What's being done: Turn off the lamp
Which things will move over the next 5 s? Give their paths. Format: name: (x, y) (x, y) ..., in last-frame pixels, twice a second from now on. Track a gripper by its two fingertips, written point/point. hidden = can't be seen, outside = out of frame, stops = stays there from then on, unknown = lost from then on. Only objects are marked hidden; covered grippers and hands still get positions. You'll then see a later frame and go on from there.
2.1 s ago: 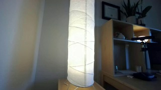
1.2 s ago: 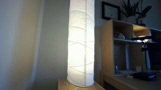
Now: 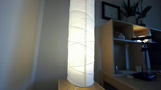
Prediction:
gripper: outside outside outside outside outside outside outside outside outside (139, 63)/outside (138, 62)/(156, 71)

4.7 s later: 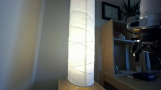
gripper: (137, 61)/(158, 69) (146, 67)/outside (159, 75)/outside (152, 75)/outside (153, 76)/outside (145, 84)/outside (130, 89)/outside (119, 83)/outside (117, 81)/(118, 88) (116, 81)/(116, 87) (116, 82)/(115, 87)

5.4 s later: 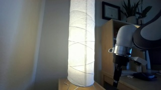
gripper: (115, 84)/(115, 87) (115, 86)/(115, 86) (117, 89)/(117, 89) outside outside outside outside outside outside outside (92, 81)/(92, 81)

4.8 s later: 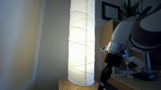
gripper: outside (86, 69)/(86, 69) (86, 70)/(86, 70) (86, 70)/(86, 70) (86, 70)/(86, 70) (90, 75)/(90, 74) (97, 81)/(97, 81) (105, 85)/(105, 85) (112, 85)/(112, 85) (116, 89)/(116, 89) outside

